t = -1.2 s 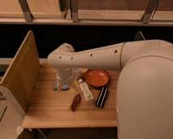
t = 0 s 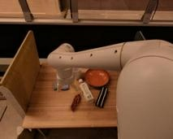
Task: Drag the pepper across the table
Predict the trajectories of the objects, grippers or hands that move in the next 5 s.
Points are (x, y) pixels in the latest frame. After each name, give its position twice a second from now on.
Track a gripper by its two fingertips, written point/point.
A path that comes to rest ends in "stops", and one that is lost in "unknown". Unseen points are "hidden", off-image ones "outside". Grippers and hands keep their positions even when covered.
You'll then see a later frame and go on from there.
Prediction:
robot's right gripper: (61, 91)/(77, 90) (61, 91)/(77, 90) (61, 93)/(78, 91) (67, 99)/(83, 99) (69, 101)/(85, 103) (69, 101)/(85, 103) (68, 102)/(84, 103) (71, 103)/(85, 104) (68, 104)/(82, 105) (74, 105)/(78, 105) (74, 105)/(75, 105)

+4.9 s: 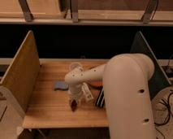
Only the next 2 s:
dark red pepper: (74, 103) (69, 102) (63, 102) (55, 102) (46, 99)
robot's right gripper: (75, 105)/(76, 105) (71, 106)/(72, 106) (64, 104)/(65, 104) (56, 105)/(57, 104) (46, 102)/(48, 101)

